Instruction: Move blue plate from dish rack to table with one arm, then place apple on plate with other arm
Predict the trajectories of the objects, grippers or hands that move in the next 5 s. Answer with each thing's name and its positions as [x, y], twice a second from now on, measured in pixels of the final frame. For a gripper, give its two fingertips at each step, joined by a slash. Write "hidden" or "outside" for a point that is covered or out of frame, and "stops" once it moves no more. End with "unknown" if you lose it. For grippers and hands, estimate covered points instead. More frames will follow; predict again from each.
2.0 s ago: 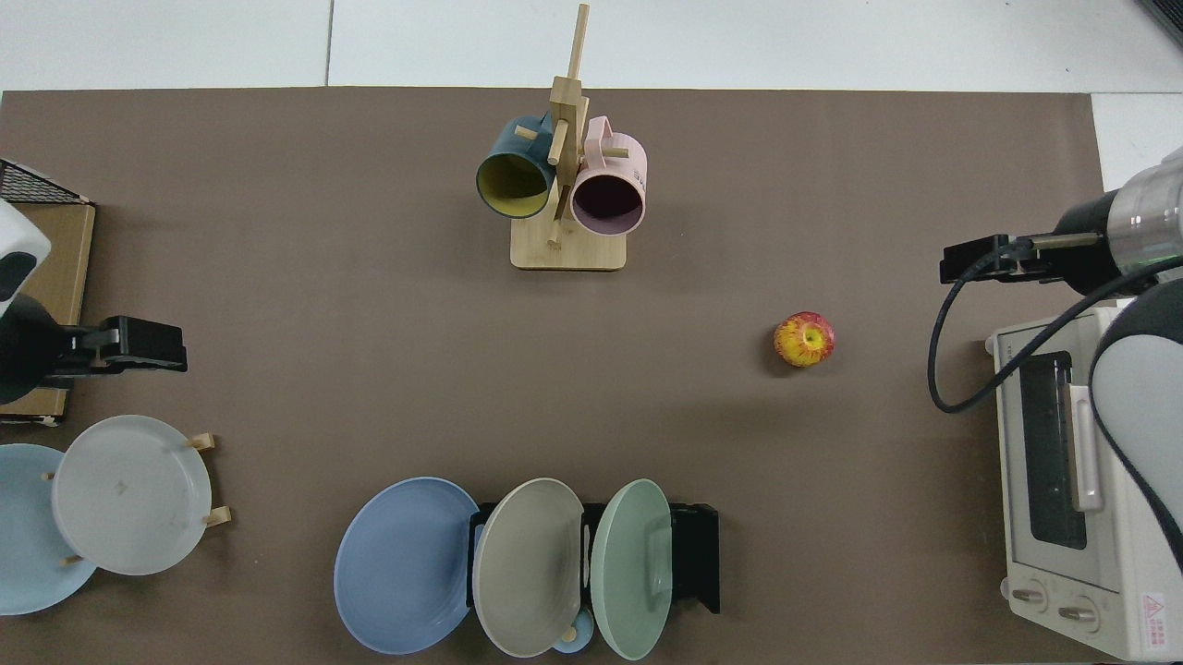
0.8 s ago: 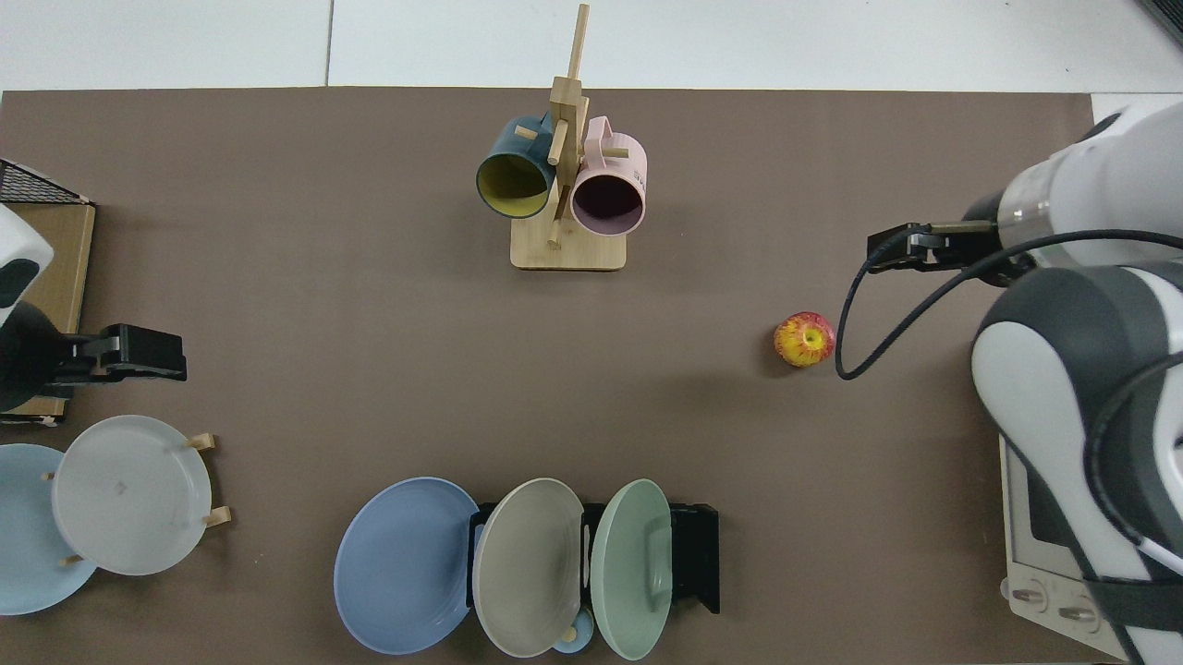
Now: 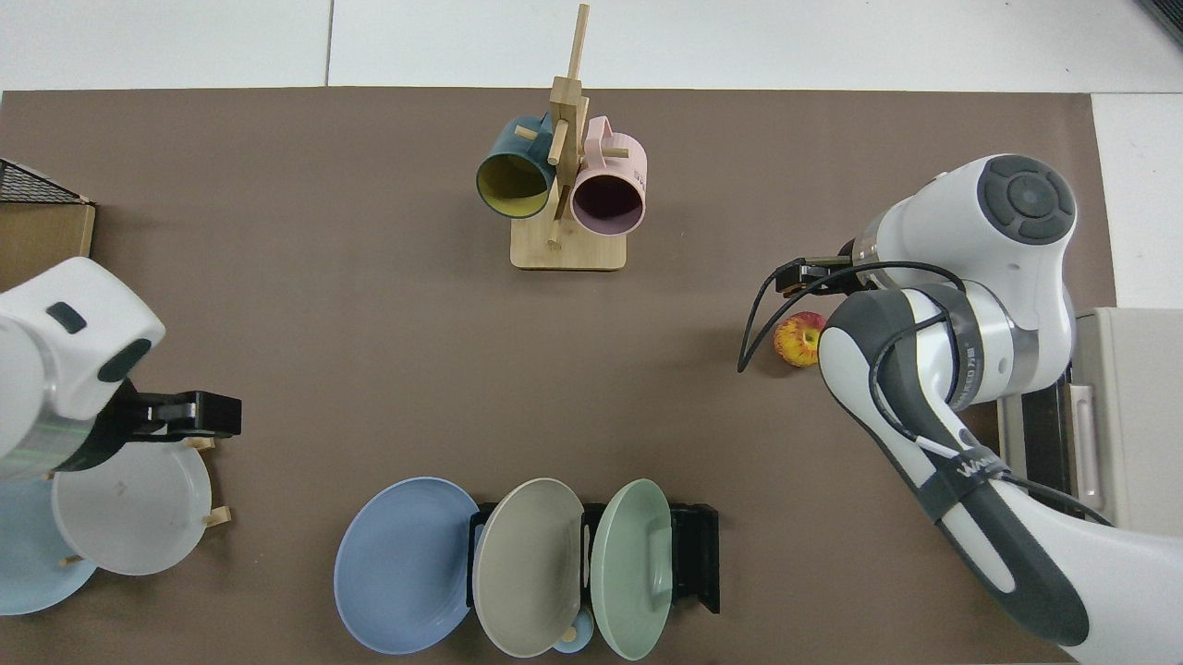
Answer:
blue plate: [407, 565] [407, 565] [407, 565] [407, 565] [407, 565] [407, 565] [407, 562] [406, 552] [389, 507] [378, 411] [416, 365]
red-yellow apple: [804, 340] [804, 340] [804, 340] [800, 340] [823, 329] [869, 310] [891, 299] stops
robot's left gripper: [233, 431]/[125, 438] [359, 501]/[263, 508] [387, 531]/[299, 550] [384, 530]/[303, 542] [376, 531]/[310, 533] [363, 533]/[328, 532] [344, 545]/[337, 545] [351, 550]/[346, 549] [326, 531]/[320, 531] [295, 404]/[289, 406] [367, 371]/[363, 373]
robot's right gripper: [860, 299]/[792, 295] [842, 331]/[778, 326] [835, 339]/[774, 334] [829, 331]/[777, 327] [884, 302]/[822, 298] [925, 296]/[858, 291] stops

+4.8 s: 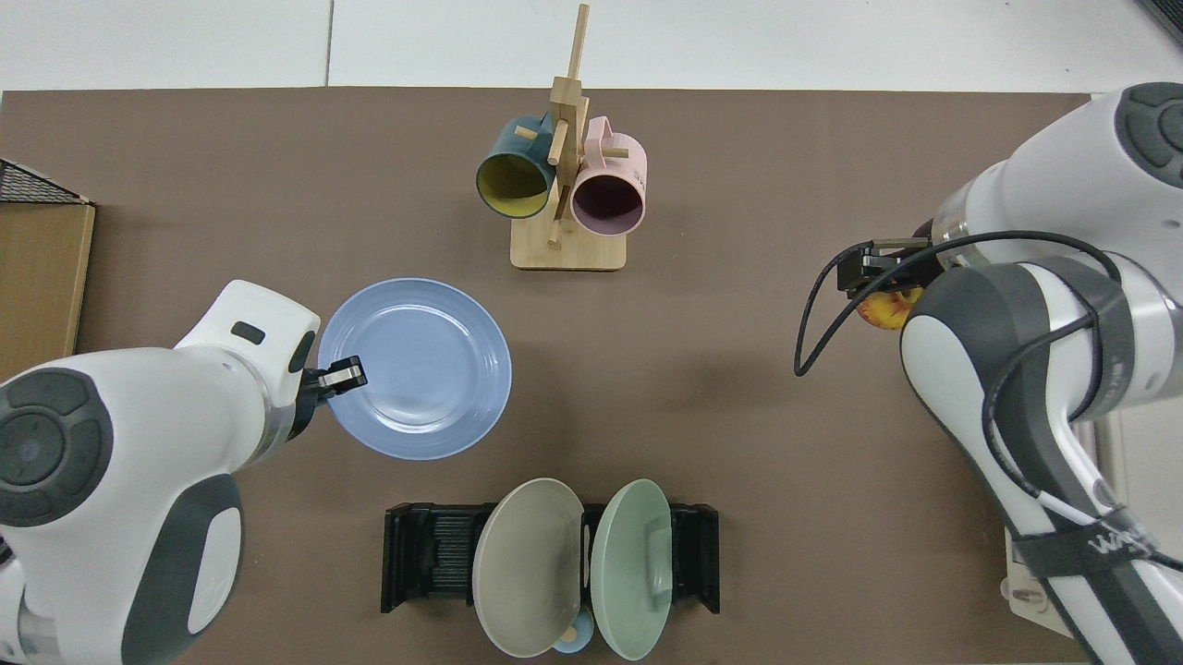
blue plate: [414, 368] [421, 360] [571, 386] stops
red-yellow apple: [891, 297] [891, 297] [889, 299] [882, 303] [880, 305] [871, 305] [775, 319] [721, 332] hidden [577, 368] [577, 368]
robot's left gripper: [337, 383]/[332, 385] [471, 372]/[467, 374] [509, 404]/[505, 406] [512, 402]/[508, 404] [526, 392]/[491, 408] [474, 354]/[408, 379] [289, 356]/[198, 369] [155, 373]/[52, 381] [173, 344]/[72, 349] stops
robot's right gripper: [924, 296]/[857, 292] [924, 296]/[857, 292] [923, 297]/[856, 293] [914, 301]/[848, 297] [912, 303]/[846, 299] [909, 303]/[843, 300] [810, 316]/[745, 307] [654, 363]/[597, 346] [603, 376]/[553, 356] [623, 371]/[559, 345] [818, 272]/[740, 257]

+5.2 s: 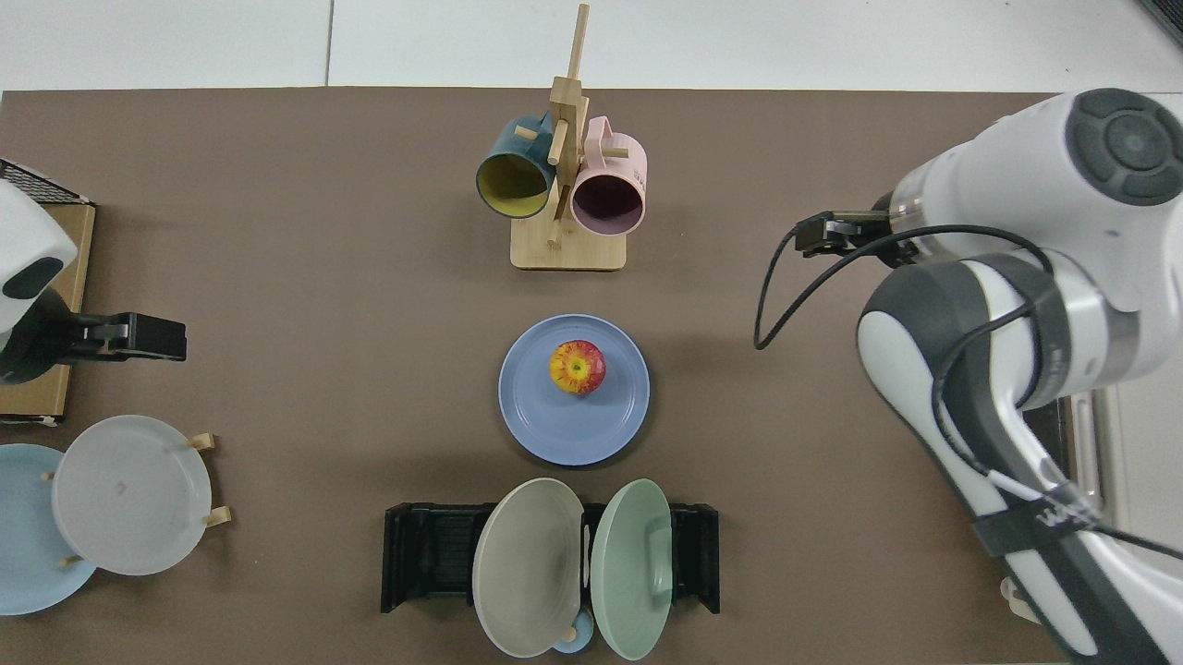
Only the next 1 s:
robot's right gripper: [900, 258]/[821, 249] [1025, 278]/[935, 274] [1031, 291]/[940, 277]

